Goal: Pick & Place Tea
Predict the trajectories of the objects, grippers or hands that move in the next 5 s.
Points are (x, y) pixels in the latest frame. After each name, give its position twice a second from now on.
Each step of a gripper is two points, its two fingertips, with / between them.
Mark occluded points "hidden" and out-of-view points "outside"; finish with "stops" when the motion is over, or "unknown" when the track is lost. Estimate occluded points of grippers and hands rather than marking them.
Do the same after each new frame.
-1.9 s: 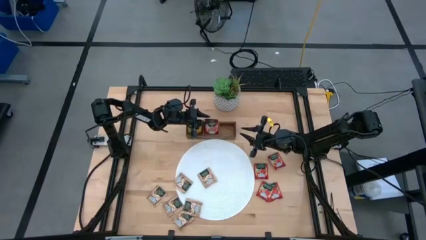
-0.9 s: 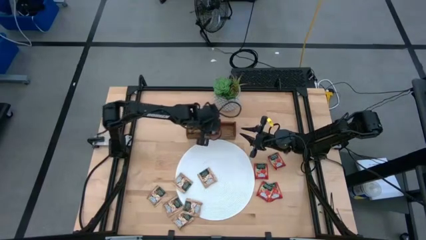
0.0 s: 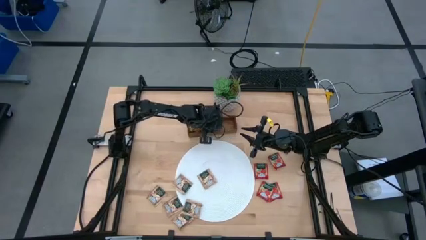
robot's left gripper: (214, 128)/(213, 128) (213, 135)/(213, 135) (211, 127)/(211, 127) (213, 133)/(213, 134) (215, 130)/(215, 131) (221, 136)/(220, 137) (216, 121)/(216, 122) stops
robot's right gripper: (239, 132)/(240, 128) (239, 132)/(240, 128) (239, 132)/(240, 128) (239, 132)/(240, 128) (239, 132)/(240, 128) (244, 130)/(246, 127) (273, 140)/(276, 136) (282, 150)/(286, 145) (285, 152)/(290, 148) (290, 153)/(291, 152) (276, 147)/(276, 147)

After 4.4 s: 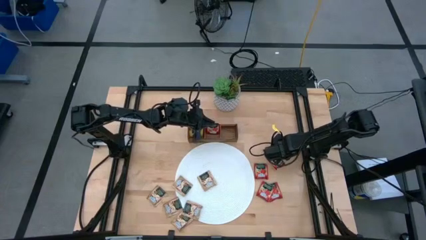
red tea packet: (276, 161) hidden (264, 137) hidden hidden (265, 141) (266, 145) hidden hidden (263, 147) (263, 147)
robot's right gripper: (289, 153)/(292, 151) (281, 148)/(281, 148) (265, 137)/(265, 137) (267, 146)/(270, 138) (262, 136)/(267, 126) (263, 145)/(267, 136) (264, 147)/(268, 139) (263, 150)/(269, 144) (255, 156)/(259, 148) (265, 153)/(268, 144) (266, 155)/(270, 147)

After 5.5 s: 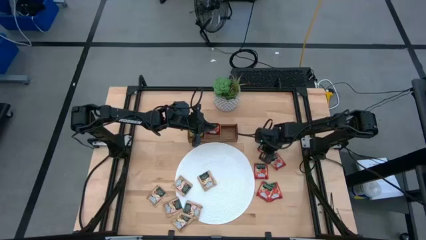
red tea packet: (263, 147) (249, 132) (239, 122) (237, 120) (237, 120) hidden hidden hidden hidden (214, 127) (214, 127)
robot's left gripper: (215, 127)/(215, 129) (216, 125)/(216, 127) (216, 112)/(217, 114) (231, 117)/(233, 122) (237, 118)/(239, 122) (237, 116)/(239, 120) (226, 114)/(226, 114) (211, 128)/(211, 128) (213, 131)/(213, 131) (211, 130)/(211, 130) (212, 127)/(212, 128)
robot's right gripper: (265, 151)/(266, 150) (250, 134)/(250, 134) (239, 120)/(239, 120) (237, 118)/(237, 118) (238, 119)/(238, 119) (237, 119)/(237, 119) (235, 126)/(236, 124) stops

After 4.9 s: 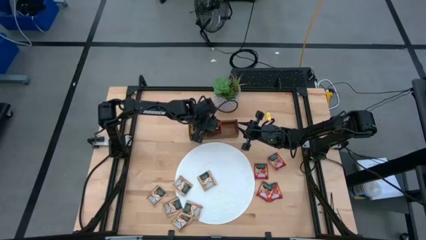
robot's left gripper: (212, 127)/(212, 128) (212, 123)/(212, 125) (212, 111)/(211, 118) (213, 123)/(213, 123) (217, 126)/(217, 126) (215, 133)/(215, 133) (213, 136)/(213, 136) (214, 133)/(214, 133) (213, 129)/(213, 130) (213, 127)/(213, 127) (215, 124)/(215, 124)

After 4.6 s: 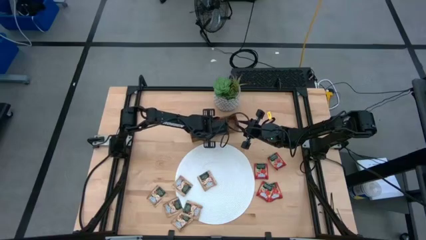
red tea packet: (276, 161) (276, 161) (276, 161) (276, 161) (276, 161) (276, 161) (276, 161) (276, 161) hidden hidden (293, 163)
robot's left gripper: (213, 126)/(213, 126) (215, 125)/(215, 125) (216, 136)/(216, 136) (215, 135)/(215, 135) (215, 135)/(215, 136) (216, 134)/(215, 136) (220, 131)/(220, 133) (219, 128)/(219, 130) (211, 130)/(211, 132) stops
robot's right gripper: (236, 124)/(237, 121) (236, 124)/(237, 122) (235, 125)/(236, 123) (235, 126)/(236, 123) (235, 126)/(236, 123) (235, 126)/(236, 123) (235, 126)/(236, 123) (248, 137)/(249, 135) (272, 166)/(277, 160) (275, 170)/(280, 164) (285, 165)/(290, 159)

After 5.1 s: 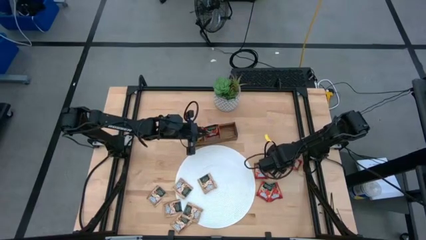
red tea packet: (293, 163) hidden hidden (238, 149) (235, 145) (231, 143) (231, 143) (230, 142) (215, 130) stops
robot's left gripper: (209, 132)/(209, 134) (209, 133)/(209, 134) (209, 133)/(209, 134) (210, 132)/(210, 133) (217, 132)/(217, 136) (225, 139)/(224, 146) (229, 139)/(228, 144) (228, 142)/(228, 142) (217, 133)/(217, 133) (211, 131)/(211, 131) (213, 131)/(213, 131)
robot's right gripper: (285, 165)/(289, 159) (291, 165)/(295, 160) (287, 162)/(287, 162) (247, 149)/(247, 149) (236, 146)/(236, 146) (234, 144)/(234, 144) (234, 145)/(234, 145) (233, 144)/(233, 144) (233, 141)/(233, 141) stops

